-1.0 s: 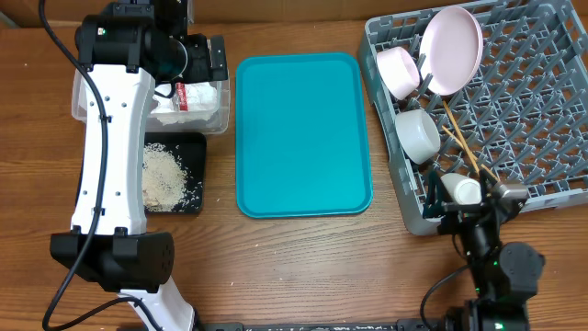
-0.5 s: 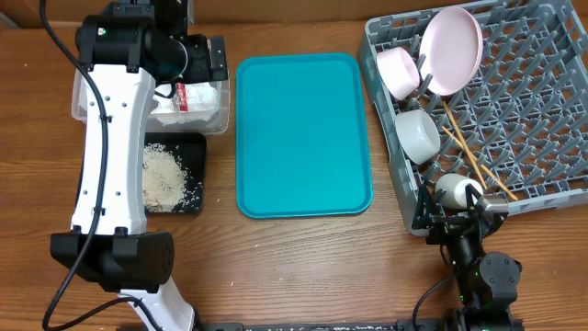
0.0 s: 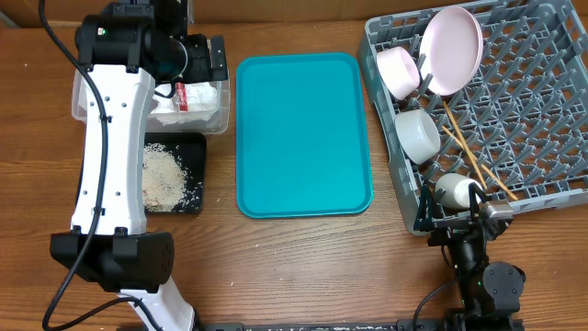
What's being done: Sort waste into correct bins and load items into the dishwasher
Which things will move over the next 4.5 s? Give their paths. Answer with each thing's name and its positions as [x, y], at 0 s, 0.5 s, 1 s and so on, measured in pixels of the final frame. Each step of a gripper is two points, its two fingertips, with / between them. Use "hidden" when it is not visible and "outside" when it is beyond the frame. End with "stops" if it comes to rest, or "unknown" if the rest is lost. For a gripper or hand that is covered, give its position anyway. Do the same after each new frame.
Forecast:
robot's left gripper: [175, 74]/[224, 66] [175, 74]/[224, 66] [170, 35]/[222, 32] [164, 123]/[216, 127] [160, 190]/[209, 190] [159, 196]/[207, 194] stops

